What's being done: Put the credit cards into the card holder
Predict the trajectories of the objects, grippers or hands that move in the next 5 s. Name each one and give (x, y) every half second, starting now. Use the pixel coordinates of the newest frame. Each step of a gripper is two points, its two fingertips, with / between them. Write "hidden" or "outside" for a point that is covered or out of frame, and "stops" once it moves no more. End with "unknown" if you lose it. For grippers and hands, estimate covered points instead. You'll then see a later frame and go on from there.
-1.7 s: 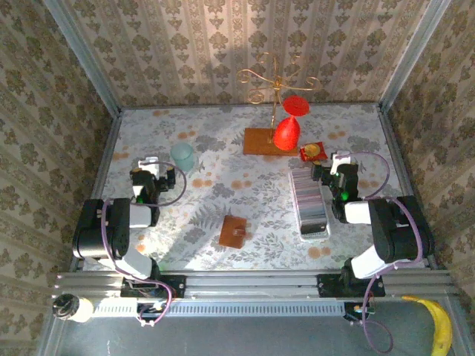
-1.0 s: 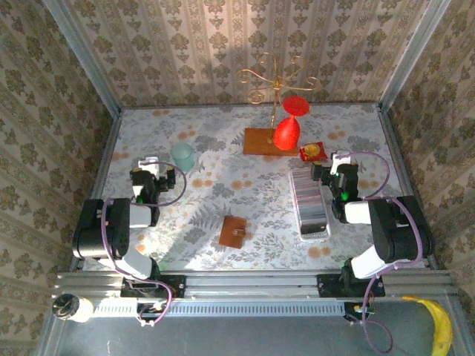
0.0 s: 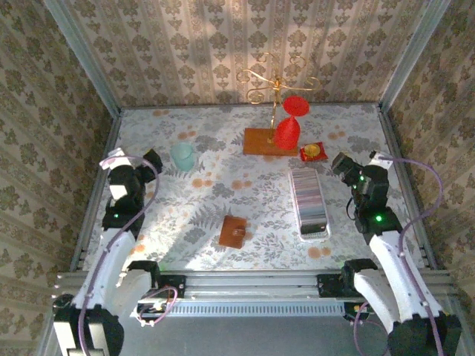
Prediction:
brown leather card holder: (233, 231) (233, 231) (233, 231) (233, 231) (233, 231) (236, 228) (238, 226) (240, 224) (239, 221) (237, 219) (238, 217)
robot's left gripper: (124, 165)/(149, 151) (165, 199)/(184, 187) (205, 225)/(218, 223) (215, 232)/(223, 231) (217, 235)/(226, 234) (220, 235)/(228, 234) (228, 234)/(229, 234) (233, 226)/(233, 226) (233, 225)/(233, 225) (231, 223)/(232, 223) (231, 221)/(232, 221)
robot's right gripper: (344, 155)/(369, 168) (298, 192)/(314, 196) (254, 228)/(258, 228) (243, 225)/(246, 225) (240, 225)/(241, 225) (245, 225)/(245, 225) (246, 224)/(247, 224) (246, 218)/(253, 219) (241, 223)/(251, 223) (239, 221)/(249, 222) (236, 219)/(248, 220)

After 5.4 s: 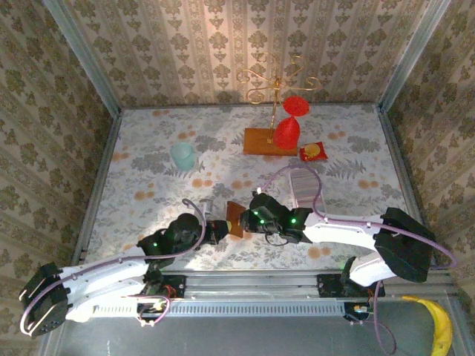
brown leather card holder: (236, 220) (237, 218) (239, 217) (242, 221) (244, 223) (242, 224) (240, 225) stops
robot's left gripper: (229, 223)/(230, 223) (230, 221)/(230, 221) (231, 220)/(231, 220) (234, 222)/(234, 222) (233, 230)/(238, 229) (223, 227)/(237, 224) (229, 222)/(244, 220) (227, 223)/(230, 223) (223, 230)/(224, 230) (221, 230)/(228, 229) (219, 229)/(223, 228)
robot's right gripper: (243, 220)/(247, 220) (256, 221)/(263, 221) (255, 218)/(265, 220) (256, 218)/(257, 219) (257, 222)/(257, 222) (256, 221)/(256, 221) (256, 220)/(256, 220) (262, 221)/(262, 221) (272, 227)/(272, 227) (268, 218)/(278, 218) (255, 221)/(264, 220)

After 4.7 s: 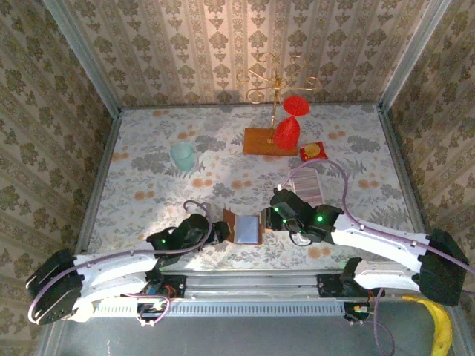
robot's left gripper: (220, 228)/(228, 226) (220, 230)/(222, 230) (220, 232)/(220, 232) (219, 233)/(220, 233) (220, 233)/(220, 233) (221, 235)/(221, 234) (221, 235)/(221, 235) (221, 234)/(221, 234) (221, 234)/(221, 234) (215, 233)/(220, 231) (209, 228)/(212, 228)
robot's right gripper: (264, 217)/(275, 217) (250, 224)/(258, 223) (246, 231)/(256, 229) (244, 233)/(254, 231) (235, 233)/(246, 232) (228, 232)/(240, 232) (225, 228)/(235, 230) (223, 227)/(234, 229) (237, 226)/(248, 227) (247, 227)/(259, 225) (245, 221)/(256, 217)

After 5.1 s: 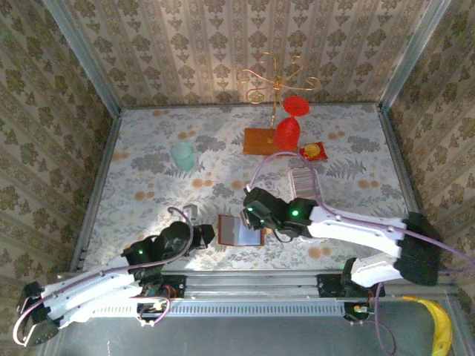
black credit card: hidden hidden hidden hidden hidden hidden hidden hidden (270, 217) (265, 219) (255, 223)
robot's left gripper: (213, 227)/(214, 227) (226, 225)/(226, 225) (223, 226)/(223, 226) (221, 227)/(221, 227) (222, 227)/(222, 227) (222, 227)/(222, 227) (223, 227)/(223, 227) (222, 229)/(222, 229) (222, 230)/(222, 230) (220, 234)/(221, 234) (221, 234)/(221, 234)
robot's right gripper: (246, 215)/(258, 210) (287, 234)/(289, 210) (312, 229)/(308, 206) (309, 228)/(303, 207) (310, 224)/(308, 216) (311, 222)/(310, 220) (312, 222)/(312, 222) (314, 226)/(314, 226) (284, 211)/(284, 211) (260, 220)/(260, 220) (250, 223)/(250, 223)

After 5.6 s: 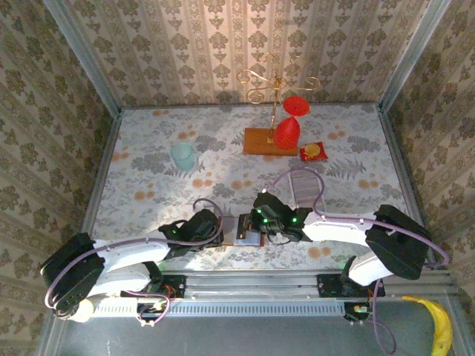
black credit card: (244, 227) (243, 229) (243, 230) (244, 231) (243, 231) (242, 231) (240, 231) (239, 232) (237, 233) stops
robot's left gripper: (221, 234)/(221, 234) (222, 234)/(222, 234) (222, 234)/(222, 234) (222, 234)/(222, 234) (222, 234)/(222, 234) (222, 234)/(222, 234) (222, 234)/(222, 234) (219, 235)/(221, 235) (213, 233)/(218, 232) stops
robot's right gripper: (247, 223)/(247, 223) (248, 226)/(248, 226) (246, 226)/(246, 226) (247, 227)/(247, 227) (247, 227)/(247, 227) (249, 230)/(249, 230) (246, 228)/(246, 228) (245, 229)/(245, 229) (242, 230)/(242, 230) (239, 229)/(239, 229) (238, 229)/(238, 229)

